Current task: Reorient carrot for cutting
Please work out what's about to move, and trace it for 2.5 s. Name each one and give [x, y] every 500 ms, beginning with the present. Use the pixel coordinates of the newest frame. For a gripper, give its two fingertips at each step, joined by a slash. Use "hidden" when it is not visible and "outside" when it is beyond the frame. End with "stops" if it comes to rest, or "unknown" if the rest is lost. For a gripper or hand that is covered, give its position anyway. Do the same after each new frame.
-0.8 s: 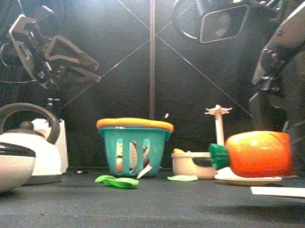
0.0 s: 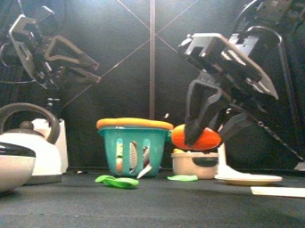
orange toy carrot: [195, 138] [190, 154] [191, 169] [179, 174] [182, 175] [186, 175]
right gripper: [189, 146]/[205, 152] [176, 159]/[199, 170] [173, 176]/[201, 187] [161, 168]/[200, 187] [167, 167]/[211, 188] [166, 160]/[207, 179]

